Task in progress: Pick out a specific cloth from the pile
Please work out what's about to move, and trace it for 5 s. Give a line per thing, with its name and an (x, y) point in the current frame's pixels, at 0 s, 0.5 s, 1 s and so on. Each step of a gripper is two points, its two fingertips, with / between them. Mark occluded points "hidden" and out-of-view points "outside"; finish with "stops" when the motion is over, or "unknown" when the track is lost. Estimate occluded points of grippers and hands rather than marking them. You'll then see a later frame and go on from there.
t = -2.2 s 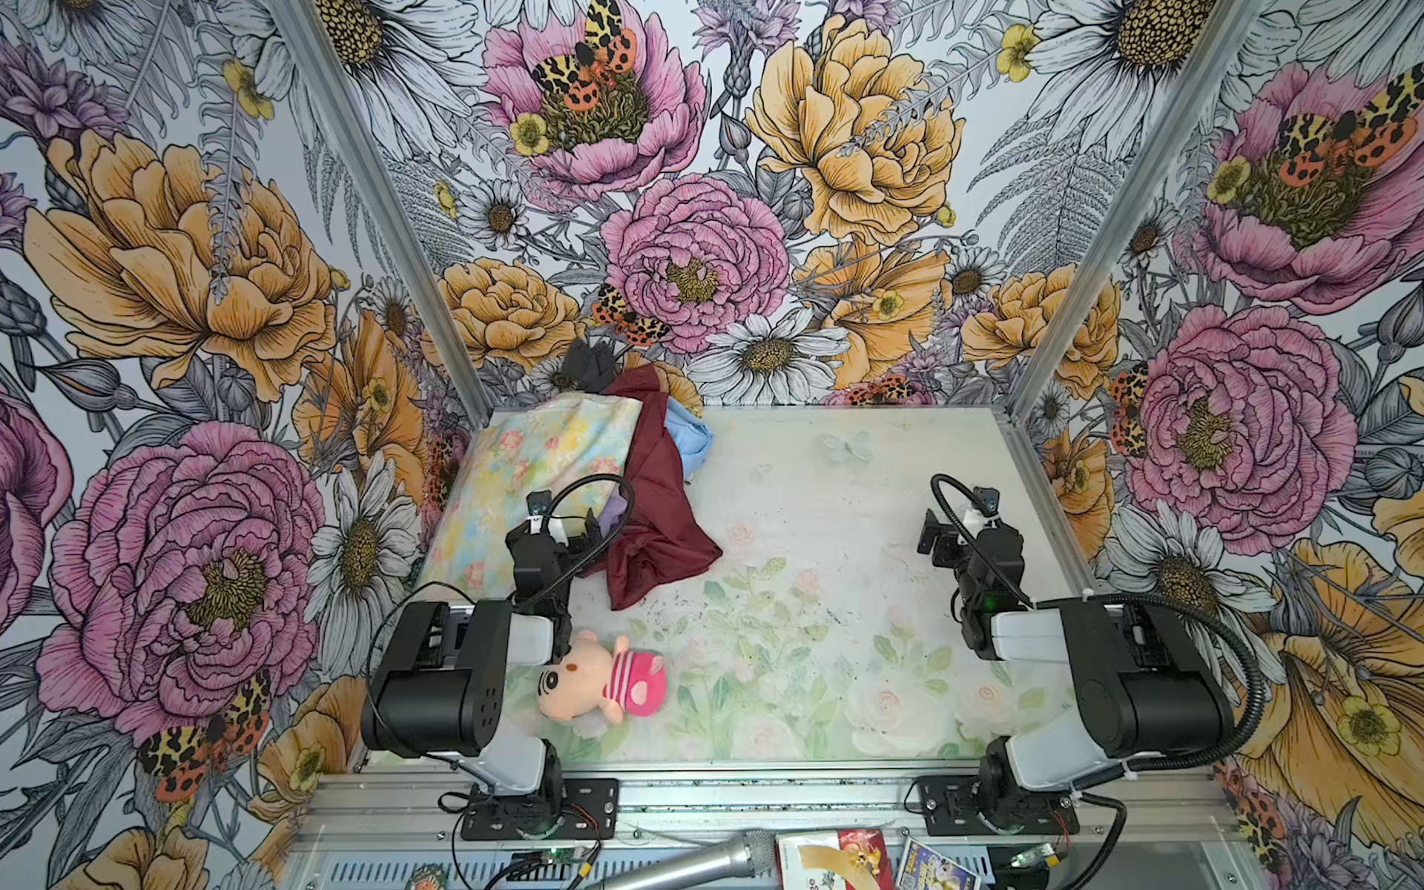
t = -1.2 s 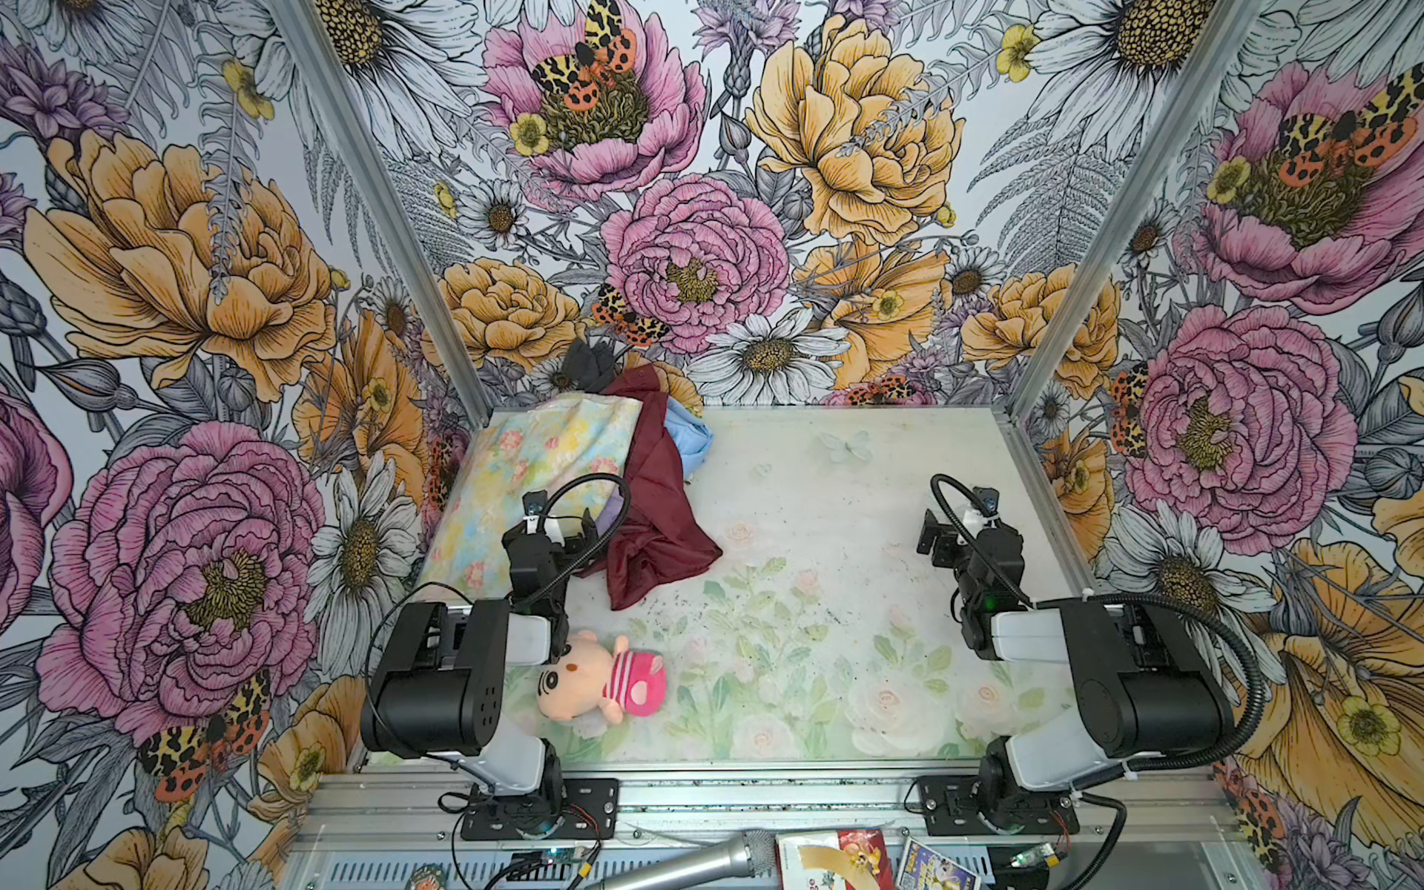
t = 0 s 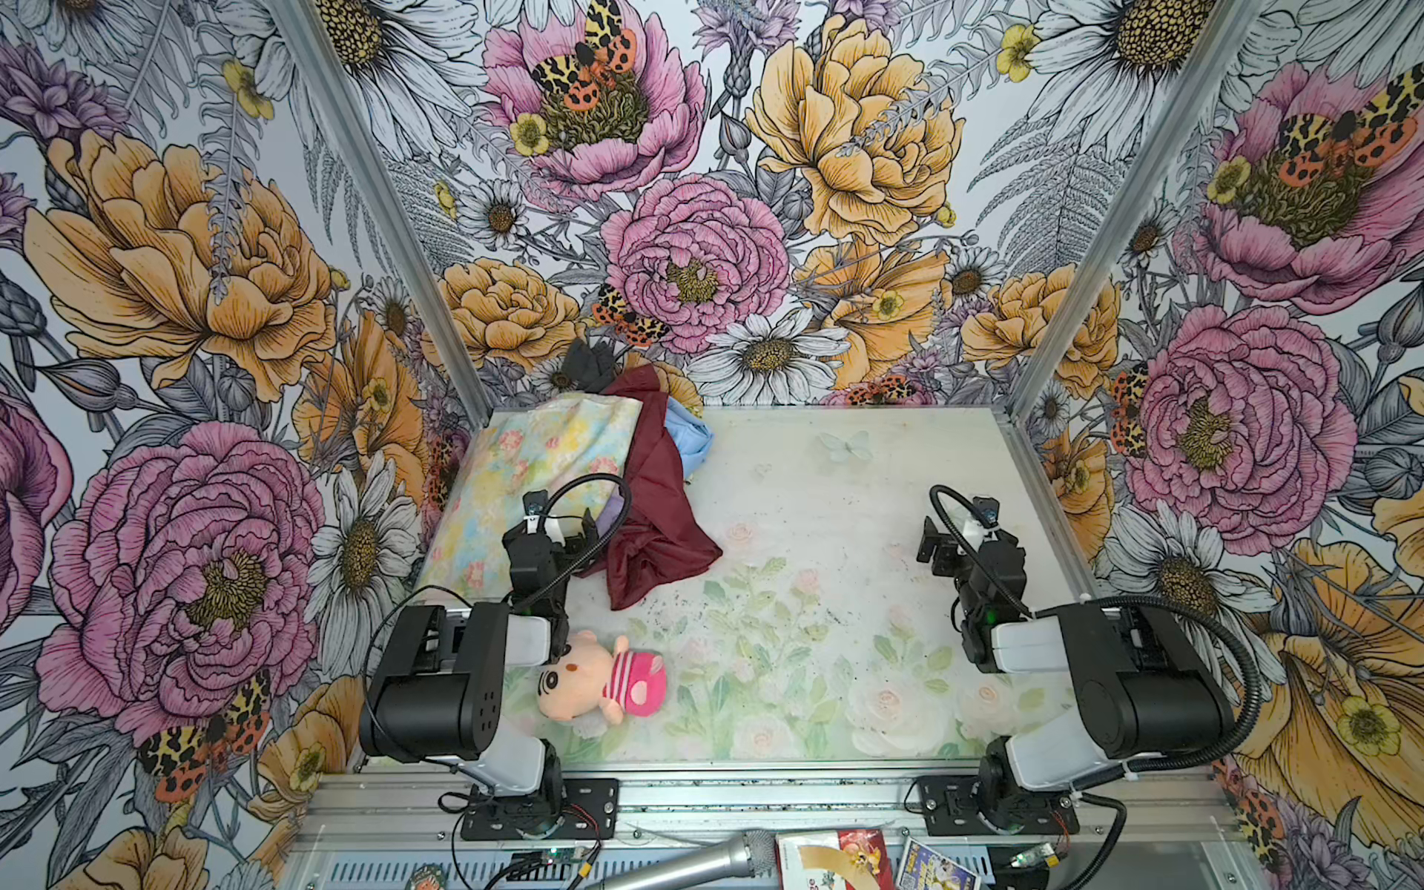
robot's left gripper: (532, 520)/(588, 513) (527, 506)/(585, 497) (520, 481)/(580, 469) (549, 473)/(606, 465) (577, 496)/(627, 491) (595, 525)/(632, 519) (609, 532)/(637, 530) (605, 524)/(631, 524) (593, 531)/(618, 532) stops
robot's right gripper: (928, 520)/(986, 525) (932, 514)/(991, 519) (926, 497)/(987, 501) (830, 475)/(881, 471) (747, 474)/(785, 475) (744, 481)/(781, 486) (786, 485)/(819, 490) (781, 491)/(813, 490) (778, 498)/(809, 496) stops

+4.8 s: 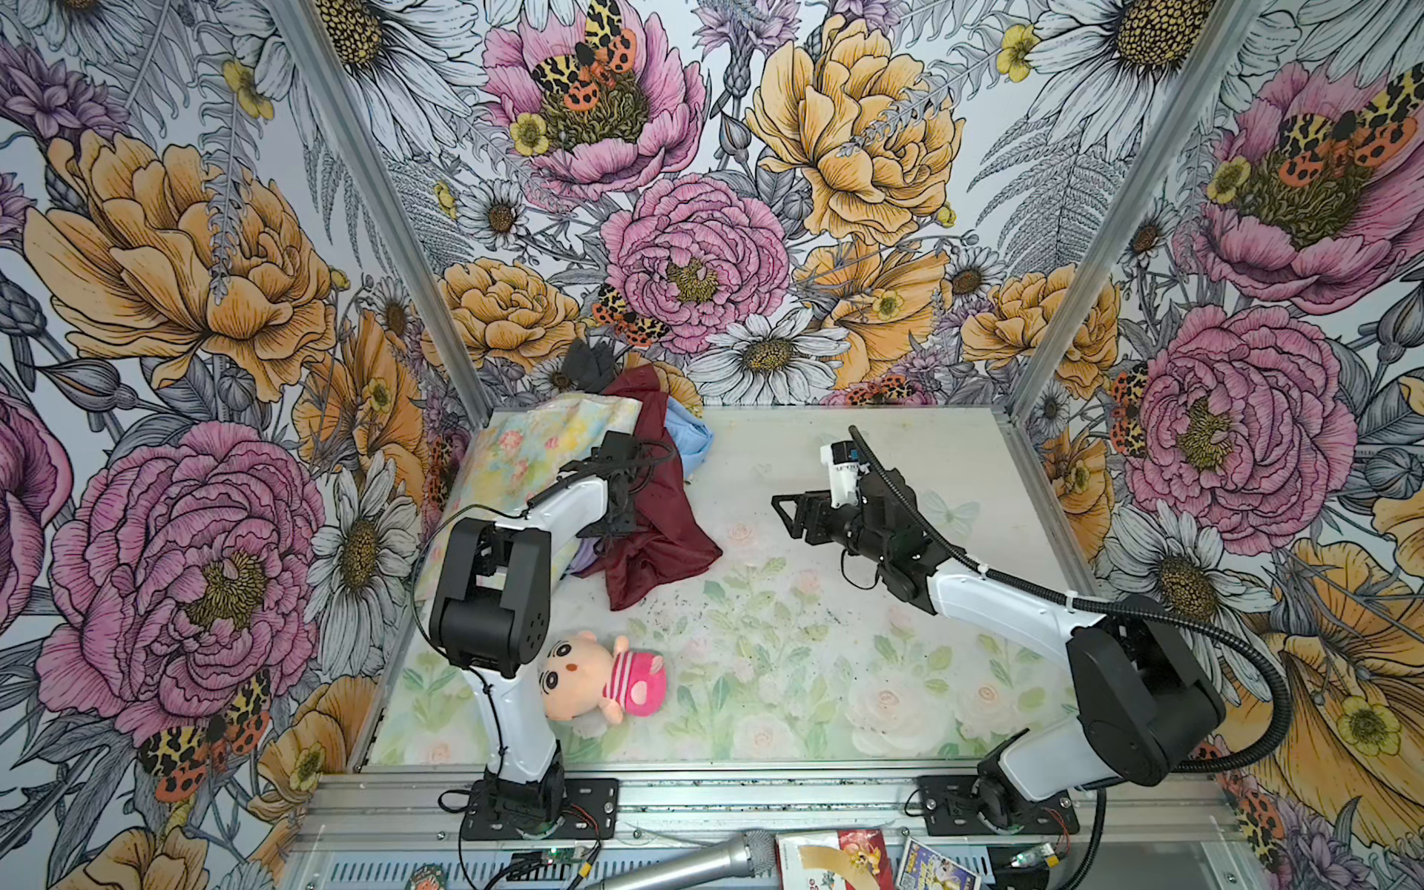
lavender cloth: (594, 525) (594, 525) (594, 525) (594, 525) (590, 515) (584, 498) (591, 486) (618, 482) (645, 478) (655, 480) (671, 471)
robot's left gripper: (587, 526)/(611, 525) (596, 525)/(617, 523) (597, 514)/(607, 512) (598, 519)/(613, 517) (606, 517)/(607, 517) (590, 451)/(591, 450) (592, 390)/(593, 390) (633, 360)/(635, 360) (682, 376)/(684, 376) (708, 400)/(709, 400) (708, 396)/(739, 400)
robot's right gripper: (774, 500)/(804, 497) (771, 503)/(802, 500) (772, 505)/(802, 502) (772, 508)/(802, 504) (773, 509)/(803, 505) (772, 510)/(802, 505) (756, 484)/(789, 474) (714, 471)/(753, 451) (666, 466)/(704, 448) (671, 443)/(677, 442) (686, 425)/(688, 425)

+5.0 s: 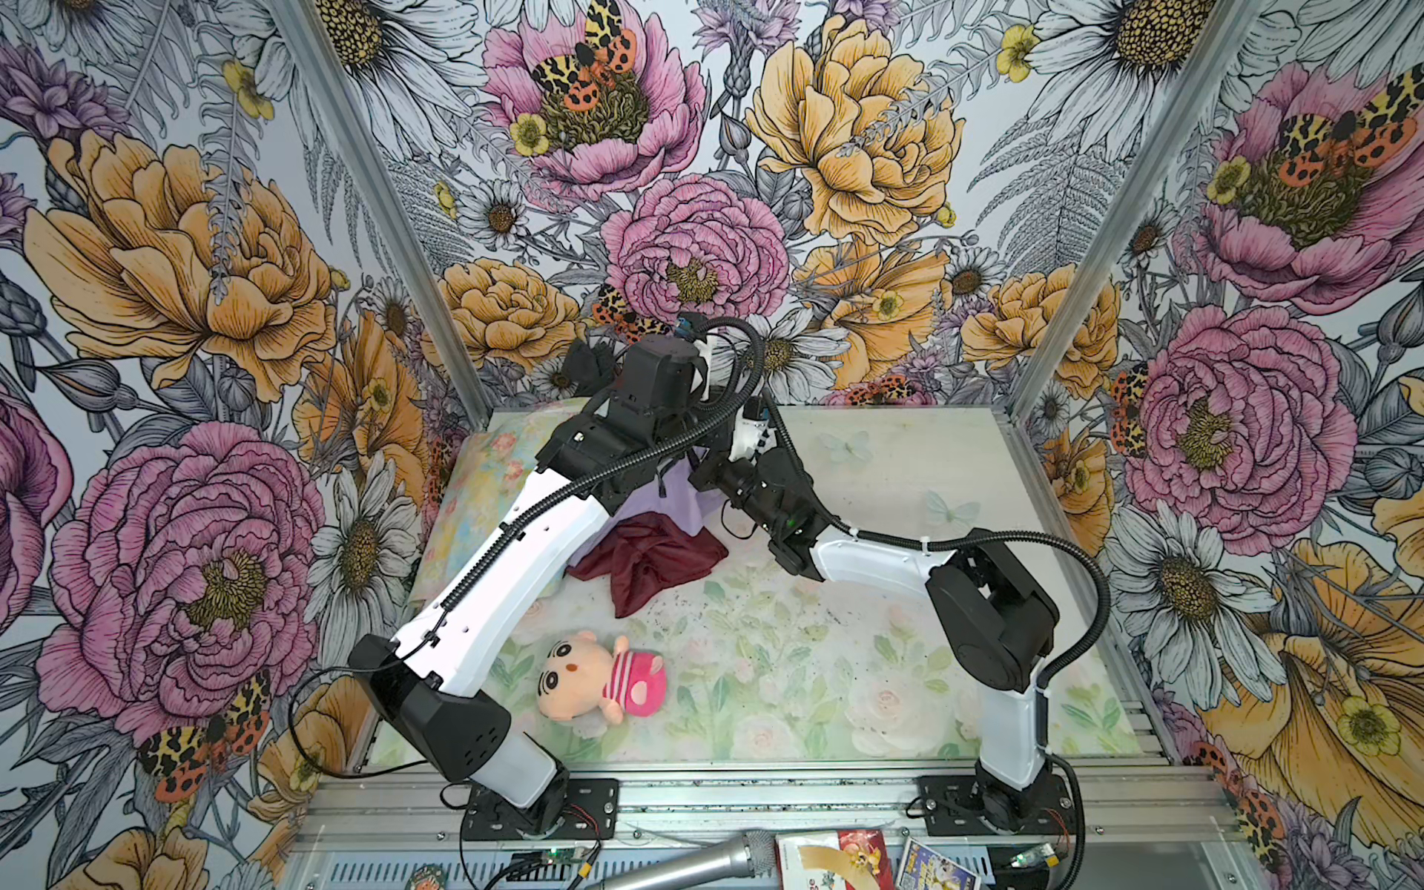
lavender cloth: (670, 472) (697, 459) (751, 446) (869, 433) (937, 411) (954, 445) (943, 464) (937, 484) stops
robot's left gripper: (711, 397)/(738, 400) (681, 398)/(731, 409) (660, 438)/(713, 449) (659, 459)/(710, 472) (668, 469)/(716, 482) (658, 475)/(704, 484) (656, 472)/(700, 478) (658, 467)/(700, 470) (658, 467)/(700, 470) (655, 465)/(696, 468) (628, 459)/(670, 457)
robot's right gripper: (684, 427)/(686, 427) (726, 388)/(729, 389) (797, 355)/(799, 355) (885, 325)/(888, 326) (983, 295)/(986, 297) (972, 335)/(975, 336) (960, 387)/(963, 389) (959, 443)/(962, 444) (936, 462)/(938, 463) (925, 466)/(928, 467) (911, 461)/(937, 468)

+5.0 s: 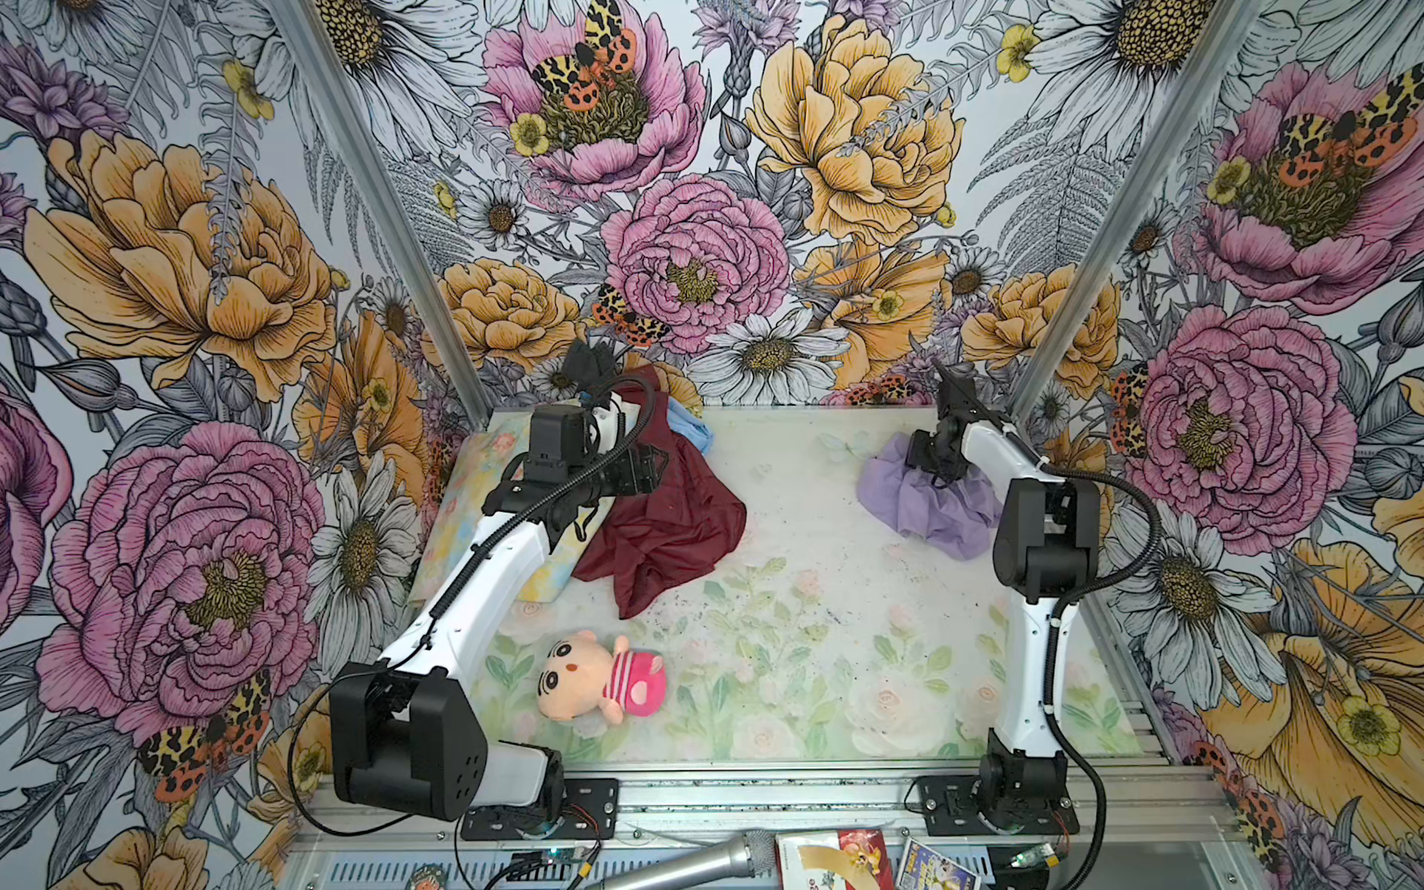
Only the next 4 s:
robot's left gripper: (626, 460)/(668, 458) (603, 462)/(652, 457) (578, 456)/(632, 448) (558, 465)/(614, 455) (529, 489)/(587, 475) (497, 529)/(553, 509) (528, 523)/(583, 512) stops
robot's right gripper: (910, 460)/(938, 468) (911, 408)/(957, 420) (918, 414)/(971, 425) (924, 463)/(985, 469) (939, 501)/(1001, 509) (939, 520)/(998, 529) (936, 523)/(993, 532) (932, 511)/(989, 518) (931, 512)/(987, 518)

